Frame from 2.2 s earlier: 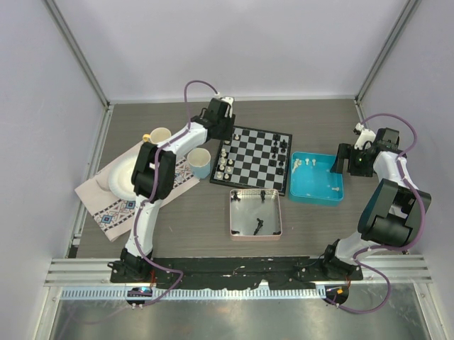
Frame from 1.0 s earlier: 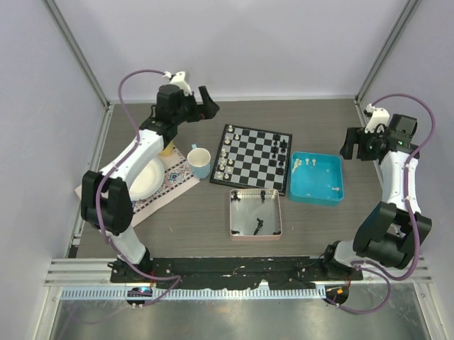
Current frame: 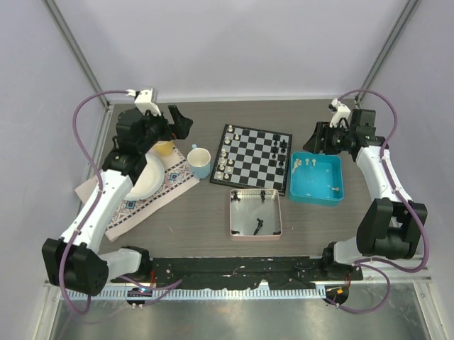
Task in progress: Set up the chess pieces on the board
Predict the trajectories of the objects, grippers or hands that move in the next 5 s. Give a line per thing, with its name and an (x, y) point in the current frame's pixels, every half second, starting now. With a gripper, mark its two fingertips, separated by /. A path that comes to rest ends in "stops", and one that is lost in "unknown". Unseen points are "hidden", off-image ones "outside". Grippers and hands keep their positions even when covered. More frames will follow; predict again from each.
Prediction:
white chess bishop: (295, 166) (295, 166) (295, 166) (295, 168) (301, 172) (308, 178) (312, 180) (313, 179) (316, 177) (313, 172) hidden
robot's left gripper: (168, 120)/(191, 120) (174, 132)/(195, 133) (178, 133)/(197, 132) (179, 133)/(198, 132) (181, 134)/(199, 132) (187, 135)/(204, 135) (188, 136)/(206, 136) (194, 138)/(211, 139) (233, 150)/(247, 168) (282, 153)/(288, 178) (301, 164)/(305, 187)
robot's right gripper: (304, 147)/(316, 147) (302, 153)/(312, 157) (296, 165)/(304, 168) (292, 167)/(300, 171) (302, 170)/(305, 171) (305, 176)/(314, 179) (311, 176)/(319, 179) (314, 175)/(318, 177) (319, 172)/(322, 175) (314, 167)/(316, 171) (310, 165)/(311, 169)

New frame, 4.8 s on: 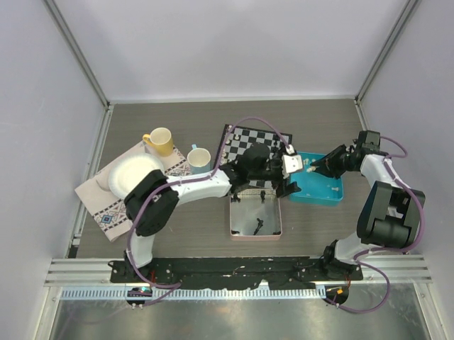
white chess bishop: (311, 169) hidden hidden hidden hidden (240, 118) hidden hidden hidden hidden (225, 147)
robot's left gripper: (296, 164)/(301, 189) (303, 159)/(308, 180) (305, 161)/(309, 177) (308, 169)/(308, 170) (298, 163)/(299, 164) (239, 119)/(240, 120) (226, 141)/(227, 141) (226, 142)/(227, 142) (226, 143)/(227, 143) (226, 145)/(227, 145) (225, 146)/(227, 147)

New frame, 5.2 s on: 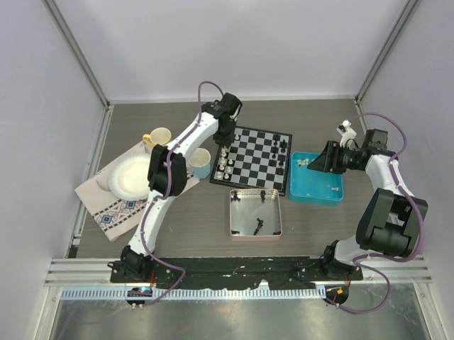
robot's left gripper: (225, 146)/(227, 147) (224, 147)/(228, 147) (221, 144)/(230, 146) (216, 133)/(238, 134) (207, 111)/(231, 112) (178, 122)/(204, 124) (183, 143)/(205, 149) (192, 143)/(213, 149) stops
robot's right gripper: (308, 167)/(317, 168) (309, 166)/(317, 167) (309, 166)/(317, 167) (309, 166)/(317, 167) (310, 164)/(318, 163) (317, 155)/(326, 153) (309, 169)/(317, 161) (304, 166)/(309, 164) (312, 167)/(317, 166) (311, 166)/(317, 166) (313, 163)/(315, 163)

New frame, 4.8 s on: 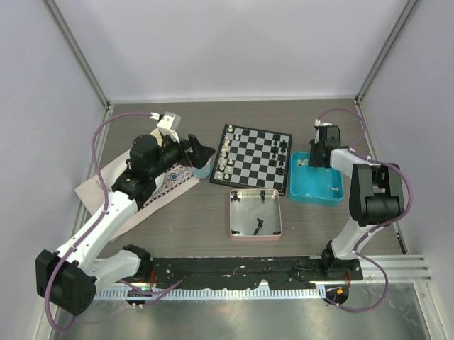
robot's left gripper: (194, 142)/(214, 149) (197, 143)/(216, 150) (212, 146)/(226, 158) stops
robot's right gripper: (312, 163)/(317, 163) (313, 164)/(314, 164) (308, 177)/(309, 177) (306, 183)/(311, 180) (310, 183)/(313, 182) (310, 172)/(317, 170) (303, 161)/(308, 161) (302, 161)/(306, 160) (303, 157)/(304, 157) (307, 157)/(308, 157) (292, 152)/(293, 151)

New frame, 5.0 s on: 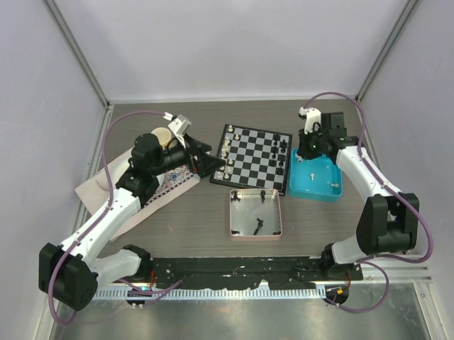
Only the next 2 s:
robot's left gripper: (212, 148)/(225, 161) (201, 147)/(218, 161) (195, 150)/(213, 165) stops
robot's right gripper: (298, 153)/(299, 153) (242, 151)/(243, 150) (232, 149)/(233, 148) (232, 155)/(232, 154) (230, 156)/(235, 152)

